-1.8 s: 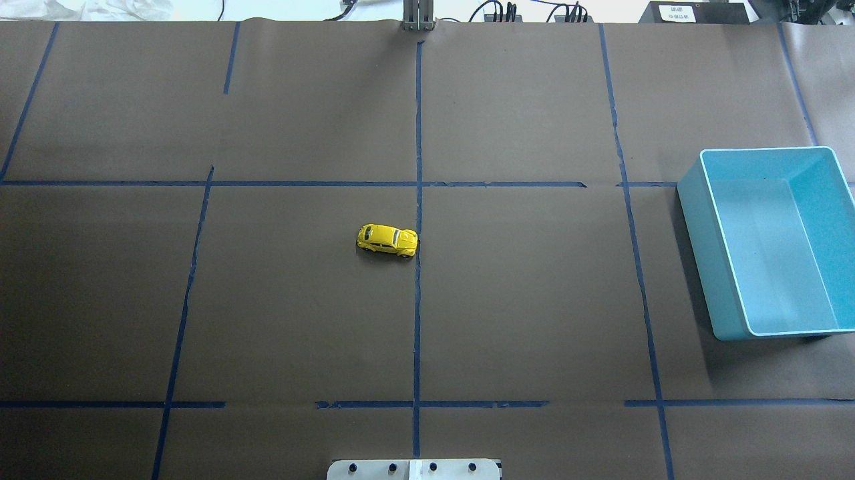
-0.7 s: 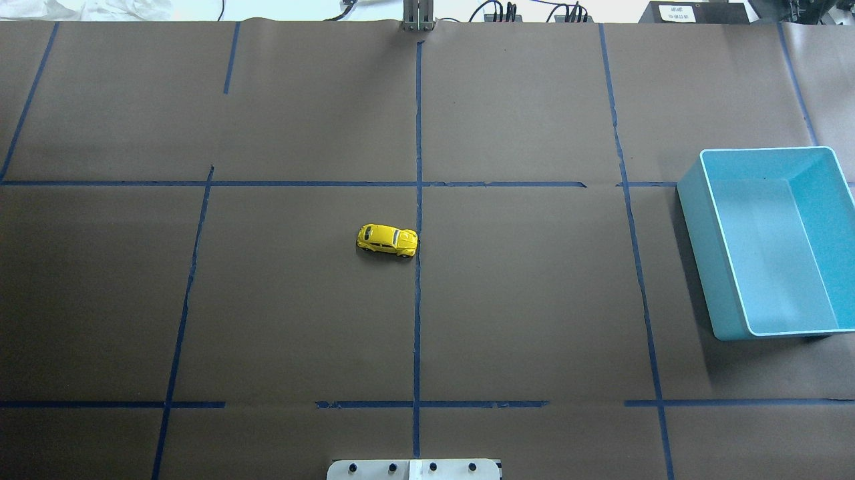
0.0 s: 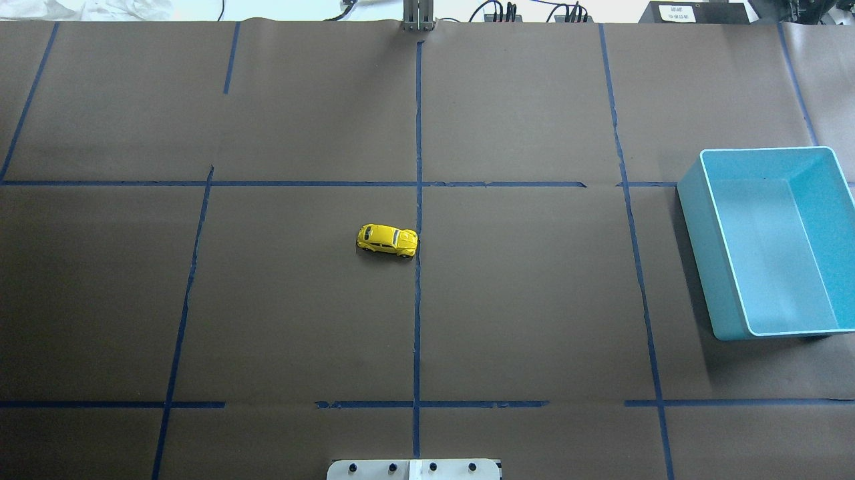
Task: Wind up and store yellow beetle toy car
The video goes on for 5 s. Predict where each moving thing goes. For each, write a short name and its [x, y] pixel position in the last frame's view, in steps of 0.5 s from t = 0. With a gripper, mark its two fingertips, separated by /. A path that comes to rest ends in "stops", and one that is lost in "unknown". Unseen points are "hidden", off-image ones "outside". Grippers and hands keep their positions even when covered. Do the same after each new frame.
robot's left gripper: outside outside outside [20, 128]/[46, 174] [147, 158]/[155, 209] [250, 196]/[238, 247] [310, 181]/[299, 229] [354, 187]/[347, 233] [373, 211]/[366, 256] [384, 213]/[379, 257] [389, 219]/[383, 263]

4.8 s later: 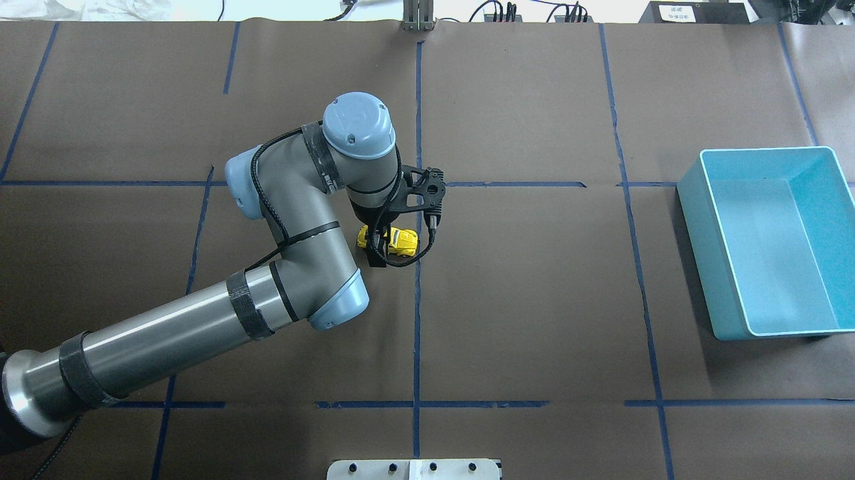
yellow beetle toy car: [387, 240] [387, 240] [387, 240] [387, 240] [385, 235] [384, 228] [386, 224] [387, 220] [378, 220] [367, 225] [351, 227]
robot's left gripper: [388, 216]/[383, 261] [388, 220]/[383, 264] [387, 217]/[382, 261] [387, 223]/[383, 256] [386, 225]/[383, 246] [384, 218]/[381, 240] [388, 212]/[384, 233] [385, 210]/[382, 232] [376, 213]/[373, 234] [365, 217]/[362, 238] [348, 219]/[345, 240]

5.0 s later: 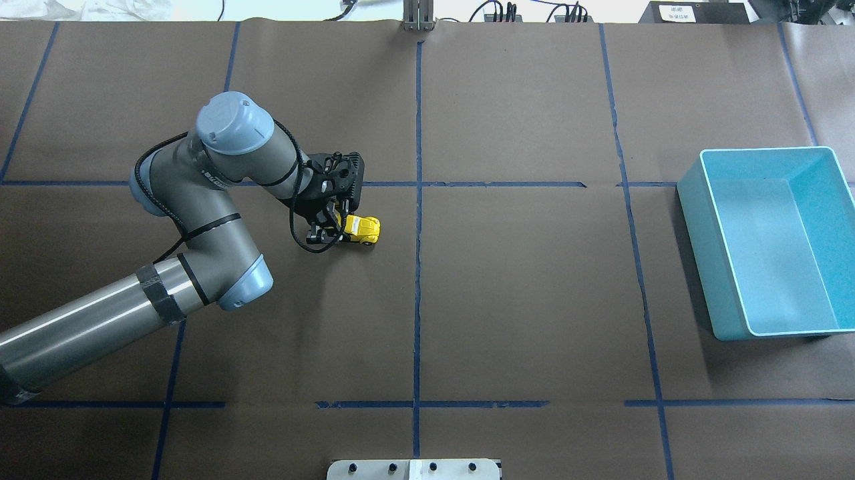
yellow beetle toy car: [351, 227] [322, 236] [336, 242] [428, 248] [545, 255] [661, 263] stops
robot's left gripper: [348, 219]/[345, 240] [316, 226]/[312, 247] [298, 222]/[290, 260] [296, 214]/[287, 259] [276, 196]/[271, 241] [215, 164]/[218, 210] [111, 128]/[129, 169] outside/[28, 145] outside outside outside
robot's right gripper: outside outside outside outside outside outside outside outside [817, 179]/outside [774, 173]/[816, 143] [718, 208]/[753, 173]

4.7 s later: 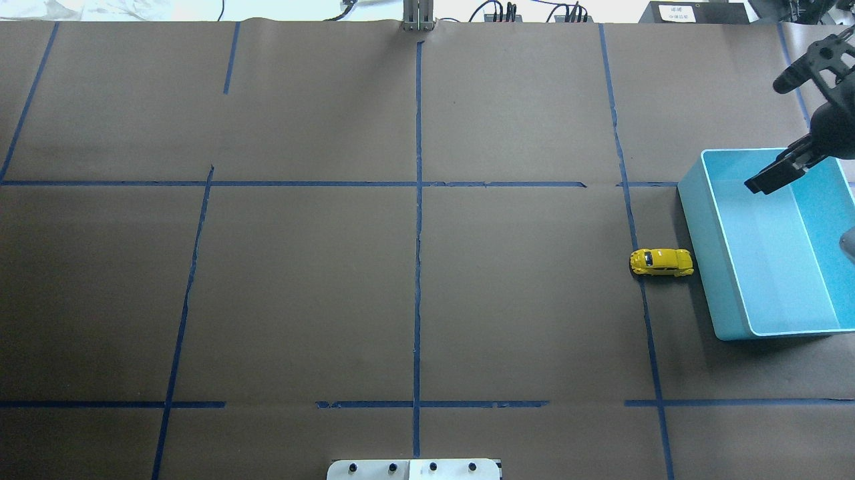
yellow beetle toy car: [661, 263] [661, 263] [661, 263] [661, 263] [661, 263] [661, 263] [661, 263] [661, 263] [661, 263] [658, 253] [660, 236]
robot's right gripper: [753, 184]/[793, 151] [709, 224]/[741, 189] [712, 267]/[740, 232] [733, 283]/[729, 230] [715, 293]/[701, 241] [696, 282]/[683, 231] [679, 274]/[666, 226] [675, 275]/[663, 229] [668, 275]/[656, 229] [664, 268]/[656, 236] [659, 247]/[654, 224]

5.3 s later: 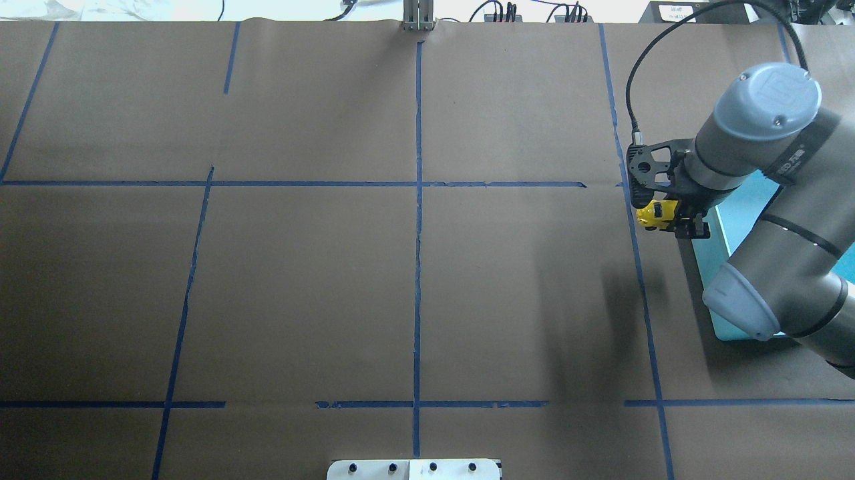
yellow beetle toy car: [668, 215] [721, 223] [767, 251] [786, 266] [785, 270] [781, 270] stops
robot's right gripper: [673, 228]/[670, 204] [729, 236]/[724, 210] [784, 265]/[775, 239] [795, 275]/[787, 251] [798, 280]/[789, 255] [802, 288]/[786, 243] [826, 268]/[818, 217] outside outside outside outside

